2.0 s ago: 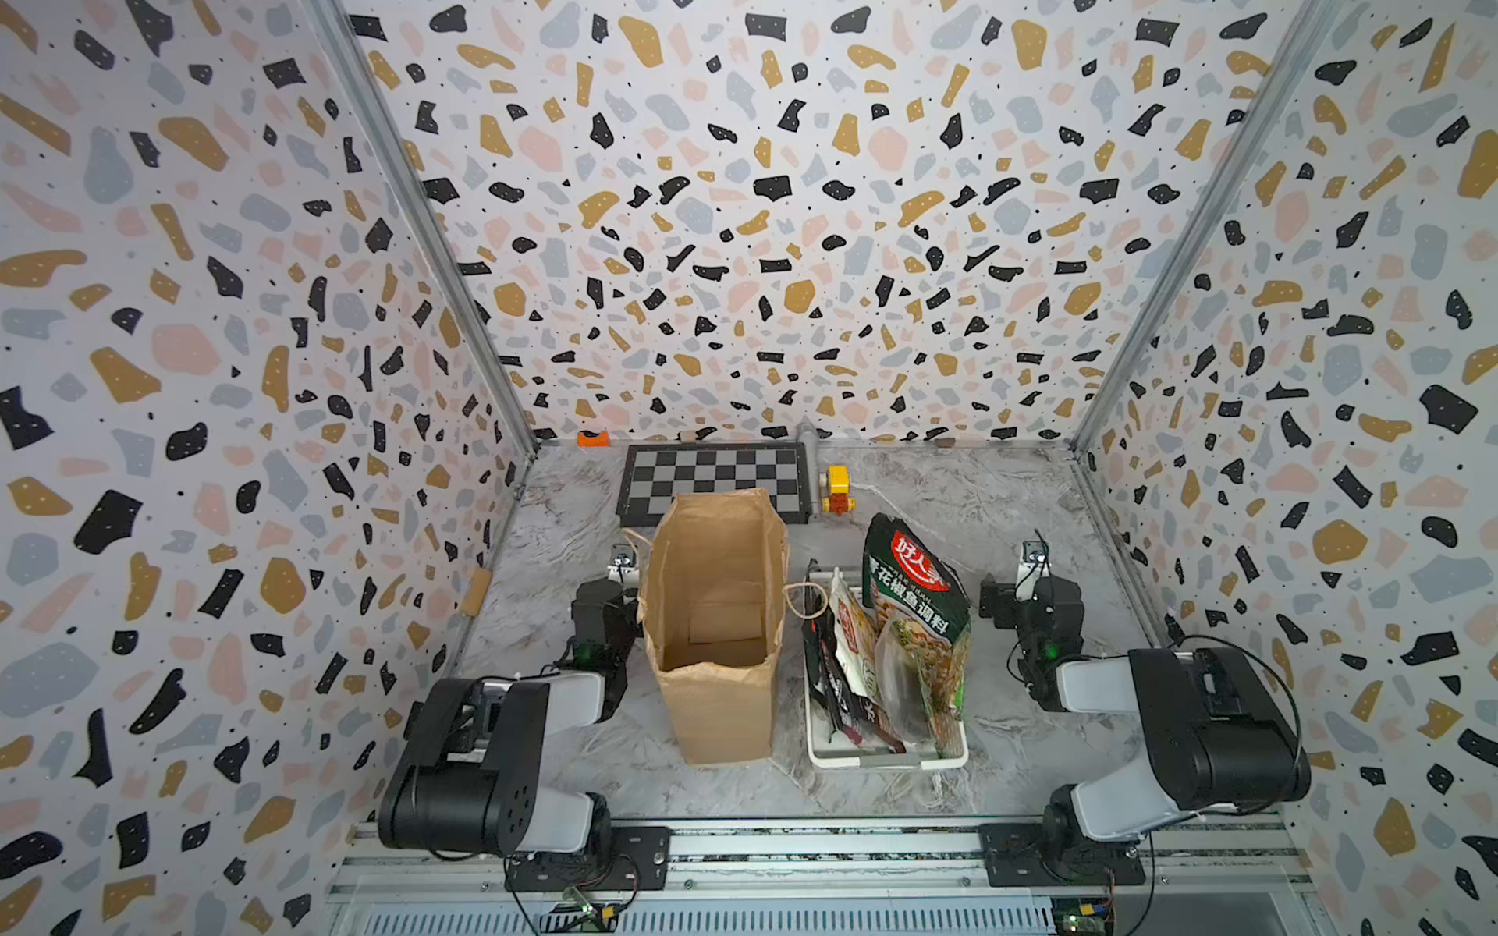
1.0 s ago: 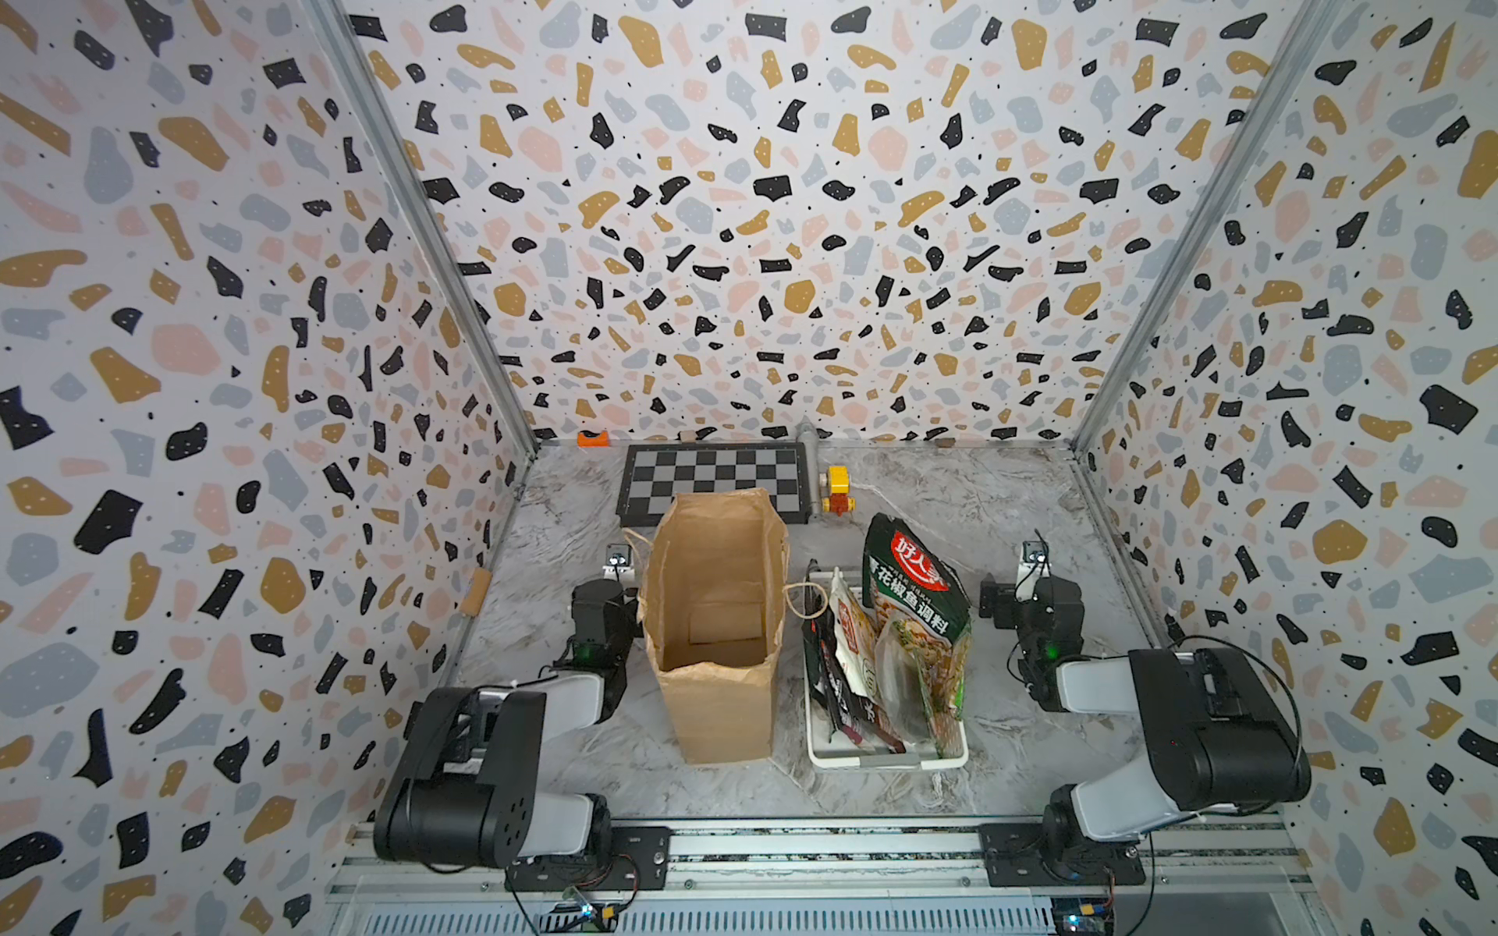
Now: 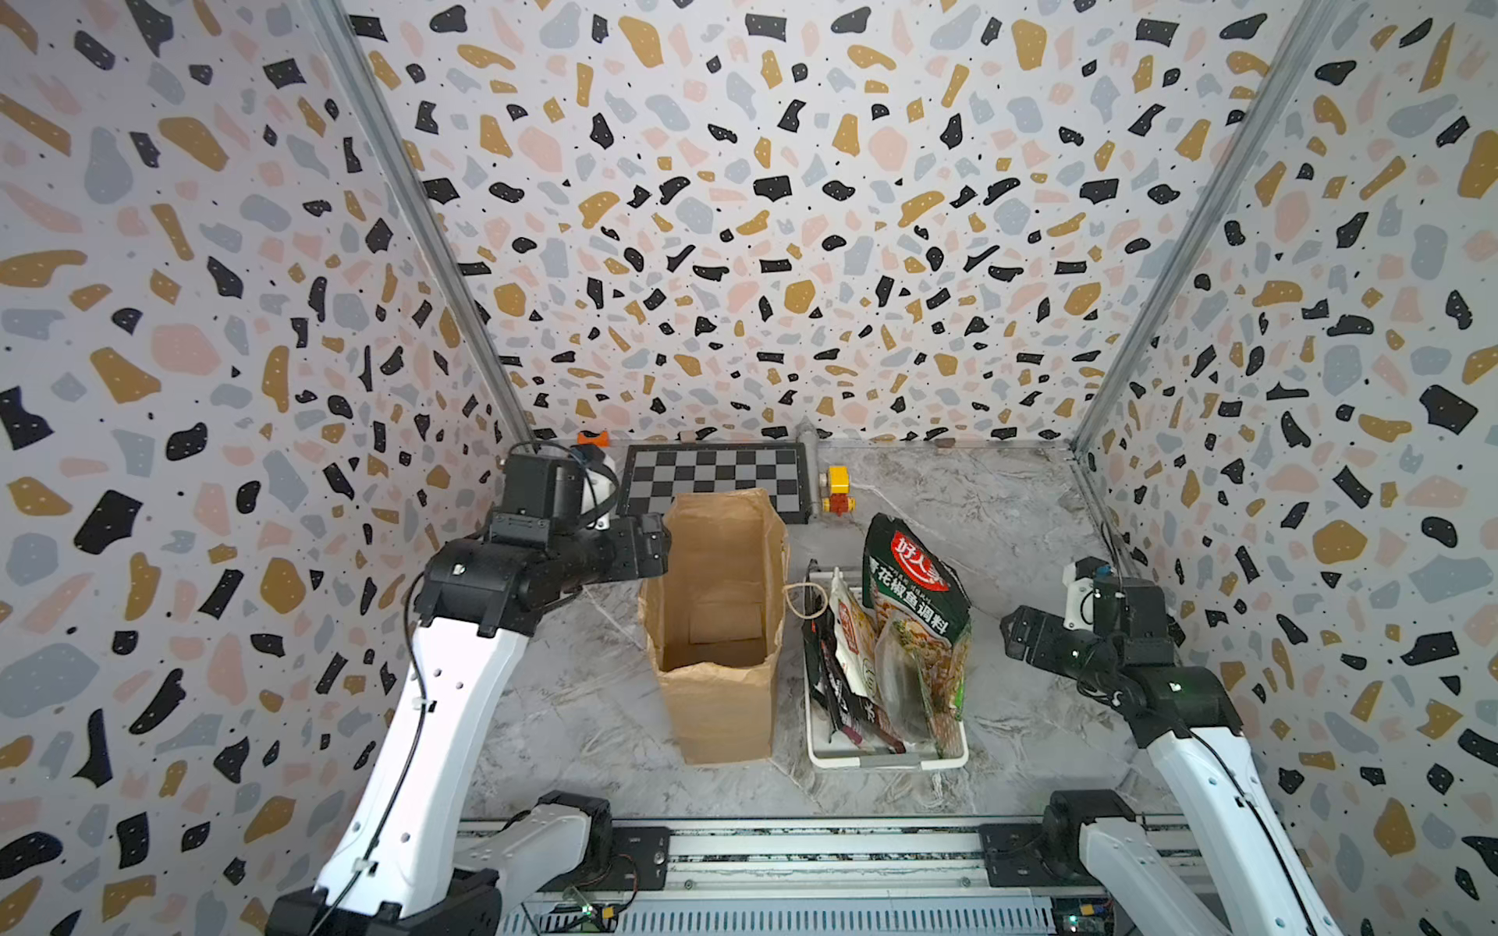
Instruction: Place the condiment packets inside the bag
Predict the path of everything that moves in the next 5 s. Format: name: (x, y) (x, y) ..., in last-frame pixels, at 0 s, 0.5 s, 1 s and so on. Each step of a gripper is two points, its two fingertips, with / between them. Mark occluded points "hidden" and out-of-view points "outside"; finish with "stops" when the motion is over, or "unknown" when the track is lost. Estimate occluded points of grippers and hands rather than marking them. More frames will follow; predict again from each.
brown paper bag: (714, 622) (714, 622) (708, 619) (712, 611) (719, 618) (740, 620) stops
white plastic basket: (885, 672) (885, 672) (885, 672) (885, 672) (929, 651) (948, 601) stops
dark green condiment packet: (829, 662) (829, 662) (829, 662) (829, 662) (878, 641) (903, 590) (903, 590) (905, 588) (904, 583) (895, 535) (881, 458)
dark green condiment packet: (915, 608) (915, 608) (913, 608) (906, 606) (922, 590) (957, 541) (974, 534) stops
white condiment packet: (854, 648) (854, 648) (854, 648) (854, 648) (901, 634) (925, 587) (931, 587) (934, 587) (937, 587) (929, 587) (914, 587)
black and red condiment packet: (840, 676) (840, 676) (840, 676) (840, 676) (890, 655) (915, 604) (919, 604) (921, 604) (924, 604) (915, 607) (900, 613)
purple and cream condiment packet: (817, 658) (817, 658) (817, 658) (817, 658) (866, 636) (894, 585) (894, 585) (894, 585) (894, 588) (886, 595) (874, 603)
small green and yellow packet: (943, 686) (943, 686) (943, 686) (939, 686) (971, 665) (992, 615) (1001, 615) stops
small orange and green packet: (927, 697) (927, 697) (927, 697) (927, 697) (967, 676) (985, 627) (992, 629) stops
left gripper: (665, 531)/(667, 559) (665, 551)/(665, 579) (663, 560)/(663, 586) (665, 559)/(665, 587) (676, 562)/(676, 583) (695, 559)/(695, 573) stops
right gripper: (1009, 618)/(1004, 646) (1005, 635)/(1006, 663) (972, 650)/(973, 676) (950, 658)/(953, 676) (974, 625)/(976, 641) (1004, 564)/(1004, 580) (929, 574)/(942, 594) (890, 565)/(909, 582) (885, 558)/(898, 570) (881, 507)/(887, 519) (874, 421)/(875, 436)

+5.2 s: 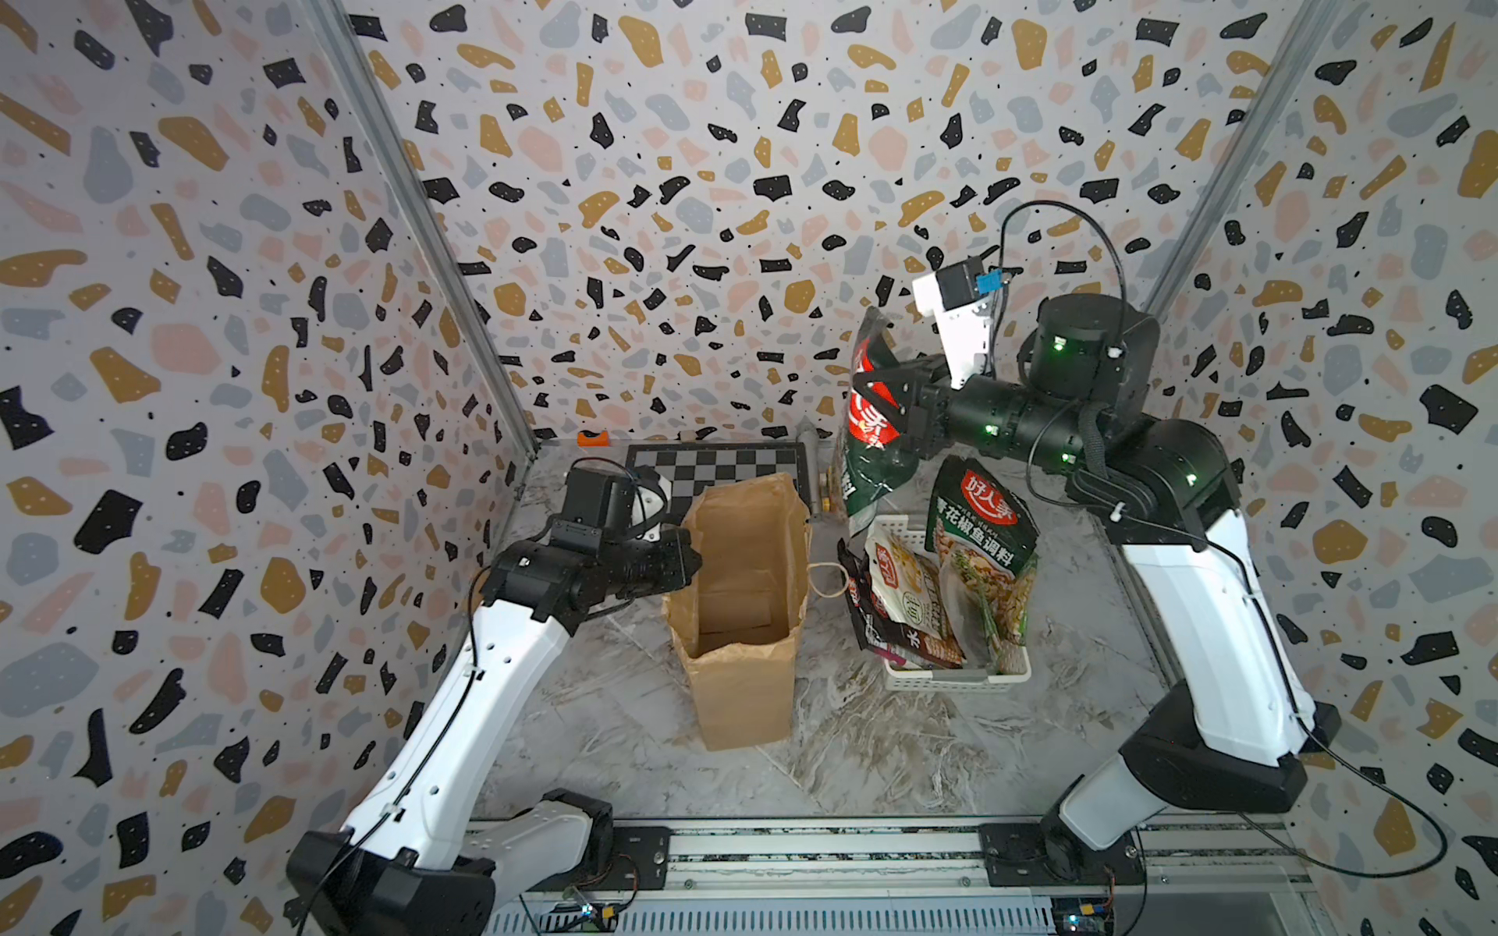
dark green condiment packet: (875, 428) (808, 505) (784, 555) (791, 580) (770, 597) (730, 597) stops
dark green condiment packet: (983, 541) (983, 541) (984, 540) (985, 538) (985, 538) (983, 538) (979, 536) (968, 511) (916, 445) (797, 484) (747, 532)
right gripper: (871, 386)/(871, 402) (812, 448)/(812, 463) (792, 499)/(792, 513) (801, 534)/(802, 549) (817, 543)/(823, 563) (919, 534)/(930, 558) (983, 524)/(991, 541) (984, 510)/(988, 524) (934, 468)/(934, 483) (817, 498)/(819, 512) (754, 539)/(754, 553)

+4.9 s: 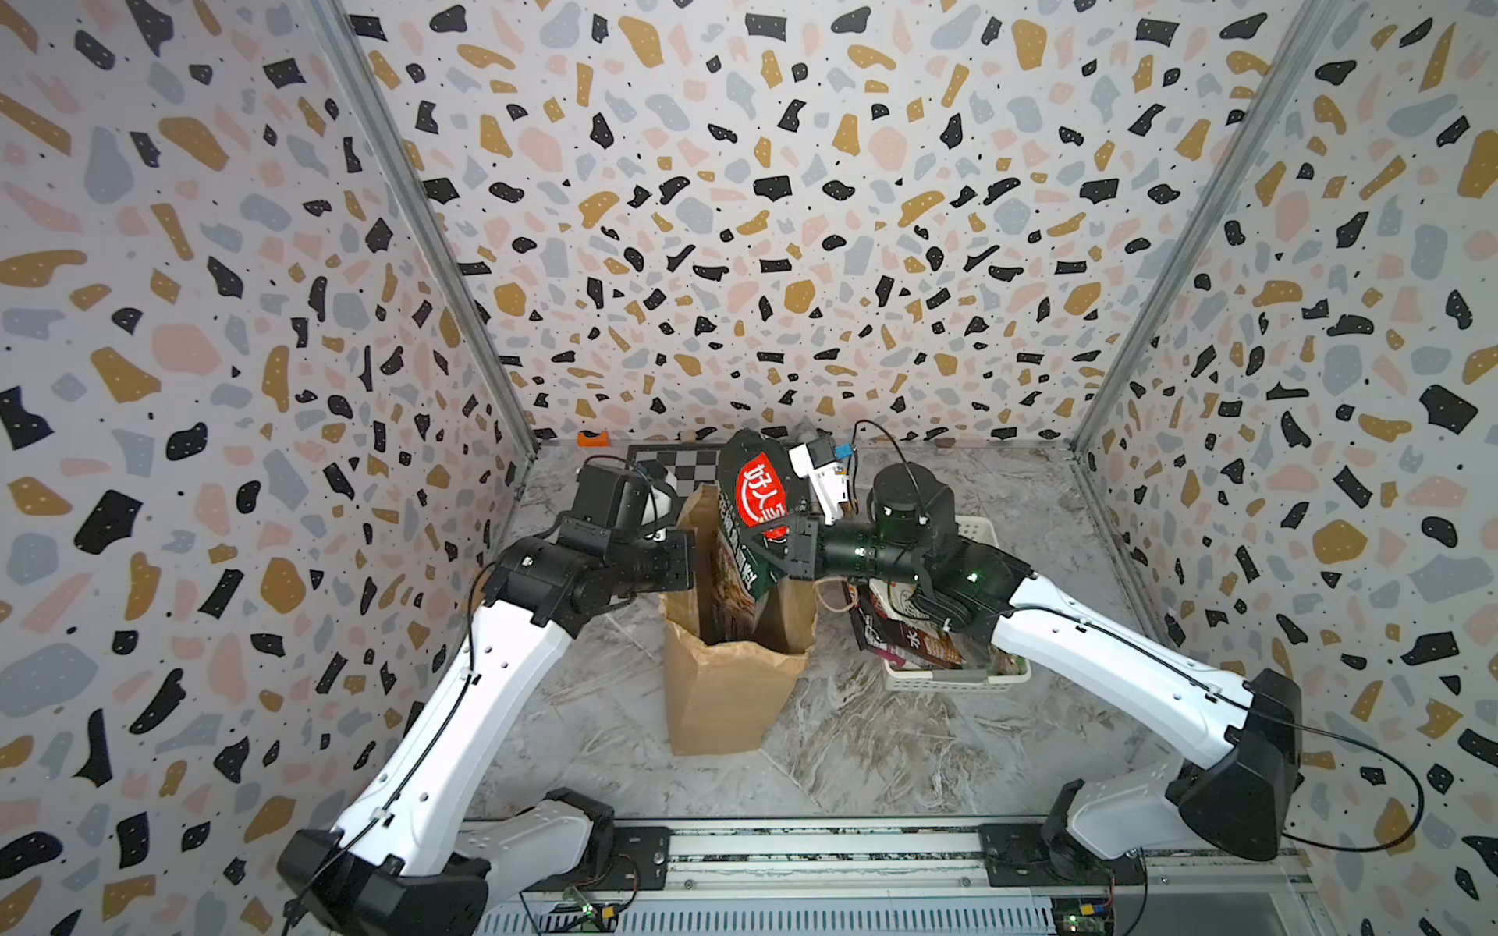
dark green condiment packet: (754, 529) (744, 552) (751, 579) (738, 592) (733, 597) (733, 597) (733, 599) (735, 603) (735, 608) (737, 608) (749, 604)
white condiment packet: (908, 587) (908, 587) (908, 587) (908, 587) (908, 591) (915, 590) (927, 530) (940, 435) (817, 498) (782, 548) (758, 566)
right gripper: (763, 536)/(763, 550) (750, 555)/(750, 569) (764, 574)/(764, 588) (849, 577)/(854, 603) (871, 600)/(885, 626) (878, 595)/(892, 609) (912, 536)/(921, 547) (950, 455)/(953, 469) (837, 499)/(839, 512) (793, 548)/(796, 559) (761, 576)/(763, 587)

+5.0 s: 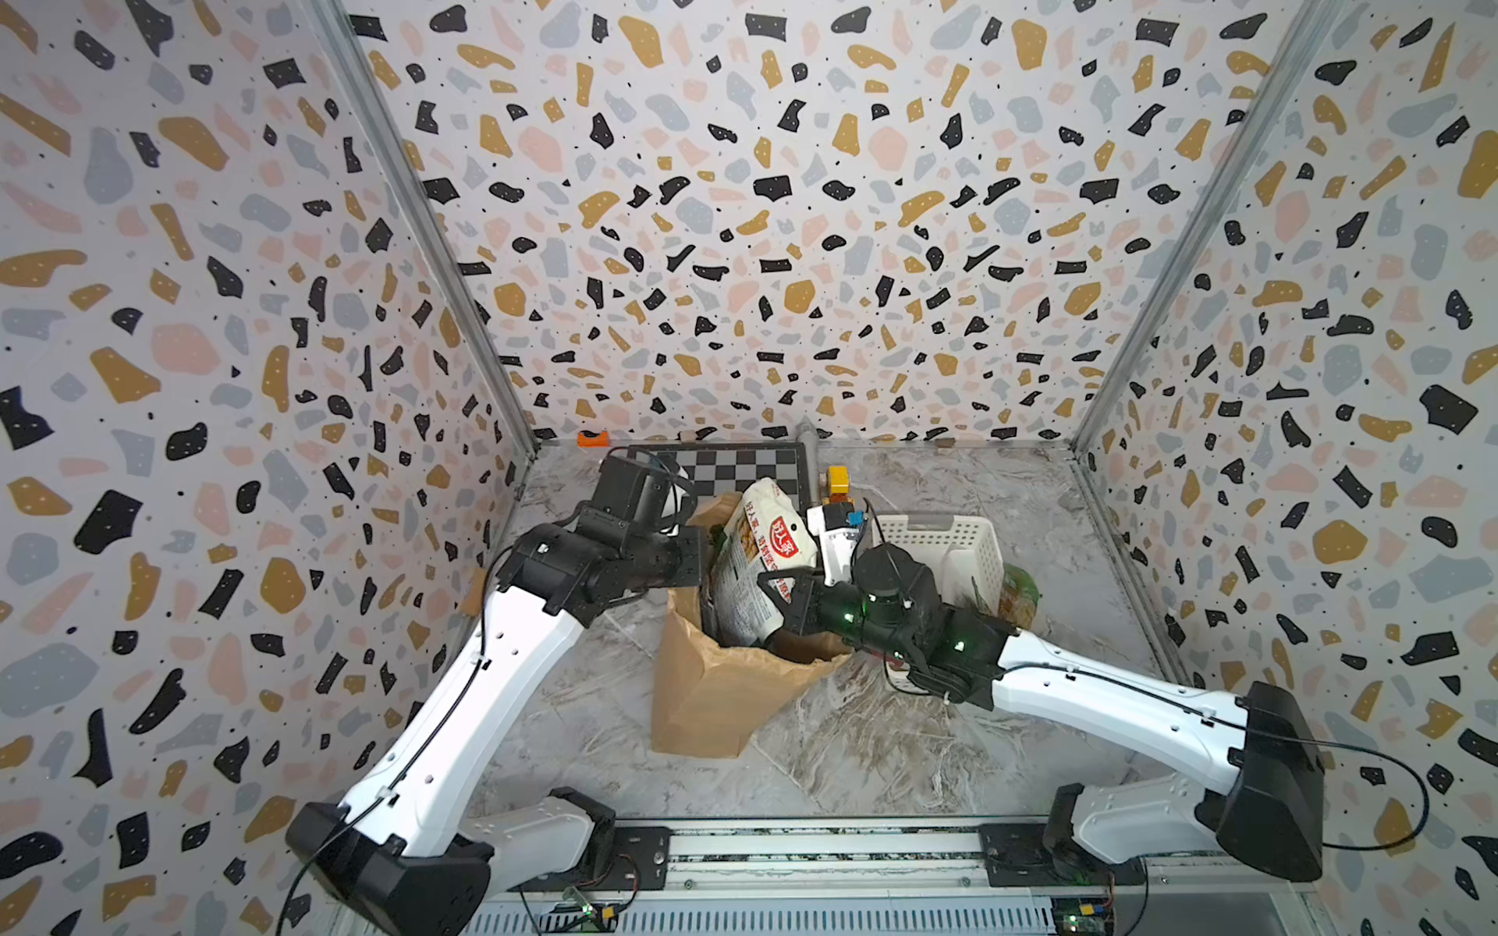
dark green condiment packet: (749, 604) (761, 594) (761, 594) (761, 594) (761, 594) (761, 594) (761, 594) (761, 594) hidden (791, 601) (793, 600)
white condiment packet: (758, 566) (728, 594) (728, 594) (728, 594) (728, 594) (728, 594) (728, 594) (728, 594) hidden (730, 594) (730, 594)
black and red condiment packet: hidden (908, 611) (905, 609) (902, 606) (903, 603) (906, 599) (914, 547) (853, 511) (781, 553) (773, 547) (764, 573)
small green and yellow packet: (1014, 613) (1014, 613) (1014, 613) (1014, 613) (1014, 613) (1014, 613) (1000, 619) (982, 622) stops
small orange and green packet: hidden hidden hidden (1004, 629) hidden hidden (989, 631) (970, 627) (964, 627) (964, 627) hidden
right gripper: (761, 576)/(763, 587) (784, 576)/(793, 608) (831, 606)/(843, 634) (878, 637)/(893, 659) (884, 616)/(899, 632) (880, 583)/(894, 592) (913, 530)/(921, 541) (889, 483)/(892, 496) (818, 507)/(820, 519) (797, 504)/(799, 518) (775, 552)/(777, 568)

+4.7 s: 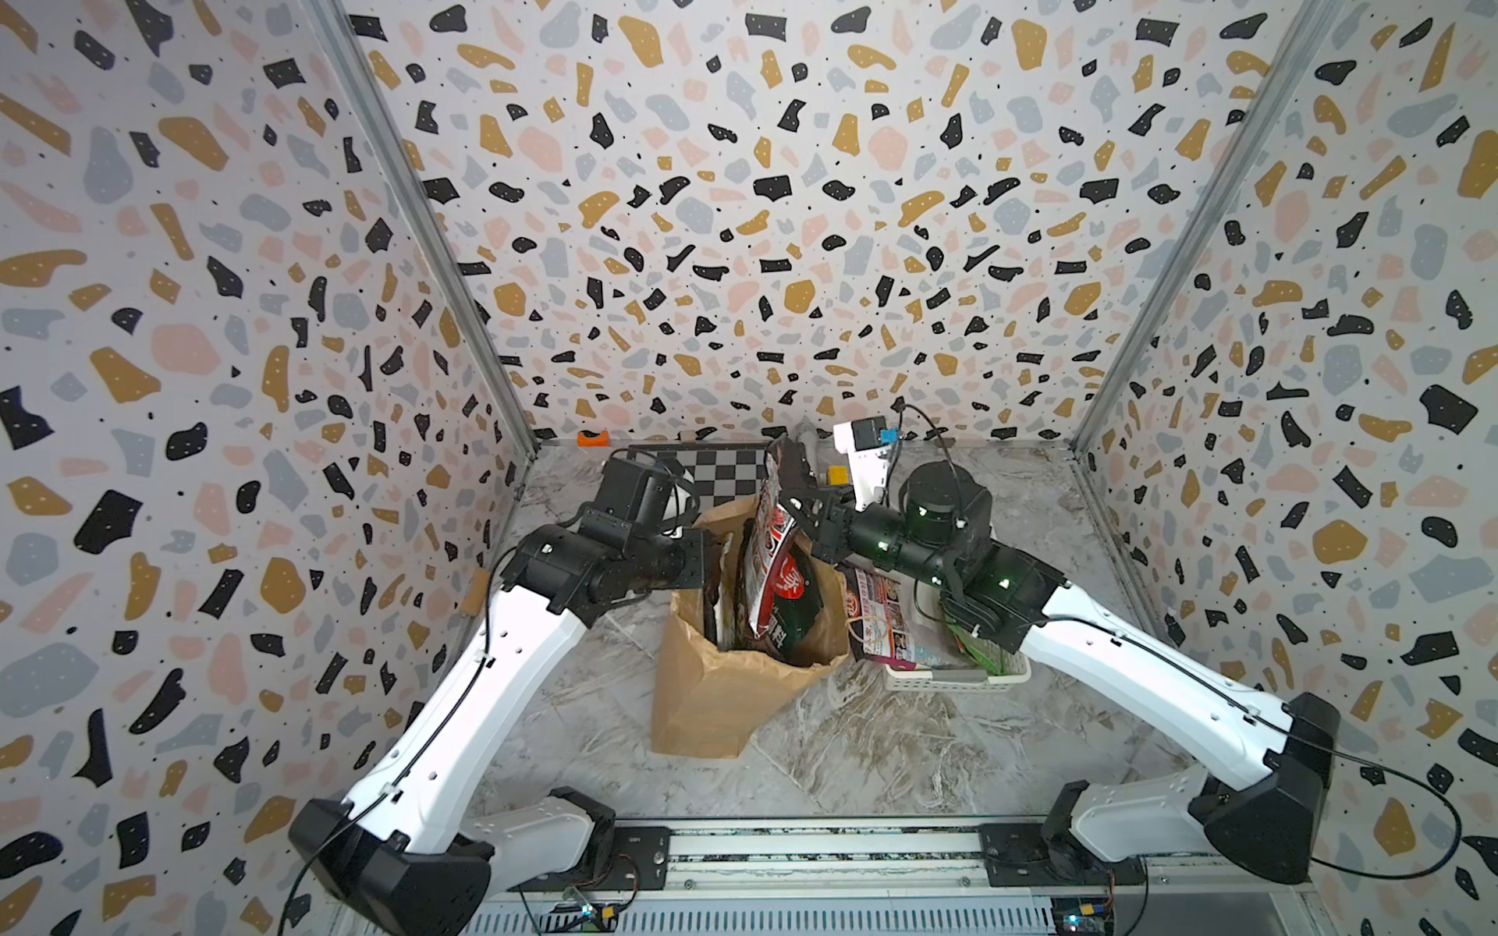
dark green condiment packet: (712, 606) (712, 606) (717, 609) (705, 607) (679, 601) (682, 603) (697, 608) hidden hidden hidden hidden
dark green condiment packet: (791, 601) (793, 599) (793, 592) (780, 587) (758, 587) (759, 587) (772, 587) (776, 595) stops
white condiment packet: (730, 594) (730, 594) (733, 597) (720, 599) (696, 599) (699, 600) (714, 604) hidden hidden hidden hidden
black and red condiment packet: (770, 545) (761, 592) (769, 605) (764, 611) (744, 607) (744, 607) (754, 608) stops
purple and cream condiment packet: (878, 615) hidden hidden (875, 612) (868, 603) (875, 576) (892, 519) (806, 543) (738, 558) (741, 542) (742, 532)
left gripper: (707, 555)/(707, 571) (709, 555)/(709, 571) (715, 555)/(715, 571) (696, 552)/(698, 567) (659, 548)/(663, 563) (661, 551)/(665, 565) (681, 552)/(683, 569) stops
right gripper: (789, 503)/(791, 517) (765, 585)/(768, 601) (844, 595)/(850, 619) (876, 626)/(887, 651) (846, 651)/(861, 669) (856, 615)/(867, 628) (901, 569)/(910, 578) (836, 537)/(842, 549) (783, 508)/(785, 522) (777, 488)/(779, 502) (771, 482)/(773, 496)

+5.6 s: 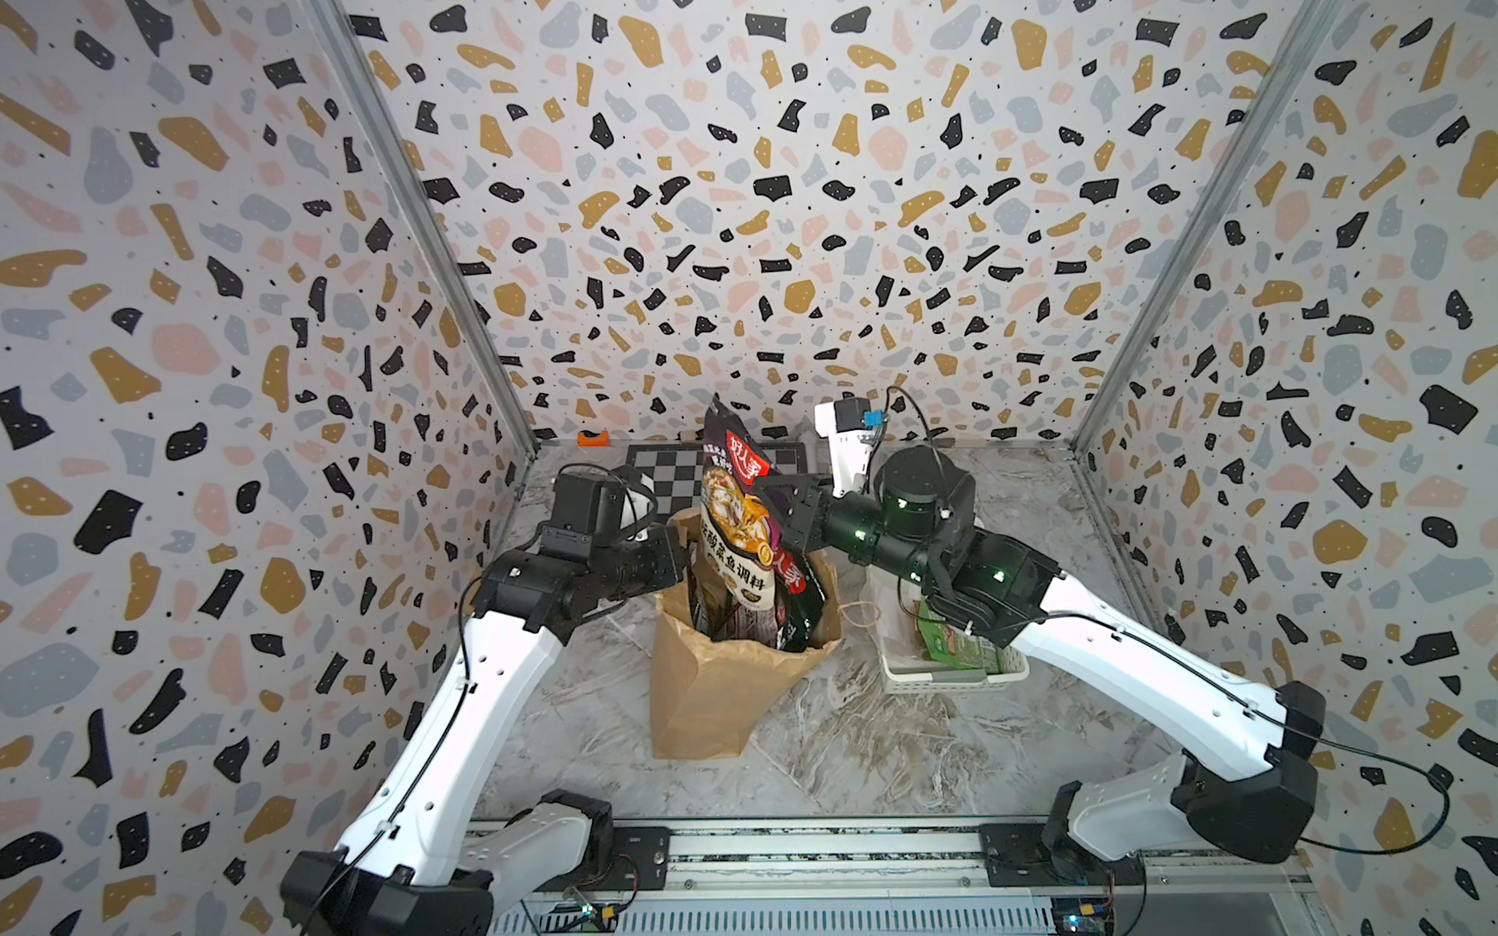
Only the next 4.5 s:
purple and cream condiment packet: (742, 524) (742, 557) (744, 587) (742, 591) stops
small green and yellow packet: (950, 629) hidden hidden hidden (945, 619) (919, 569) (893, 519) (830, 527) (742, 575) (697, 594)
right gripper: (763, 487)/(765, 501) (747, 524)/(749, 538) (726, 569)/(728, 585) (826, 599)/(838, 620) (905, 613)/(925, 637) (899, 563)/(913, 582) (894, 514)/(901, 527) (838, 521)/(842, 533) (748, 567)/(750, 578) (726, 578)/(728, 608)

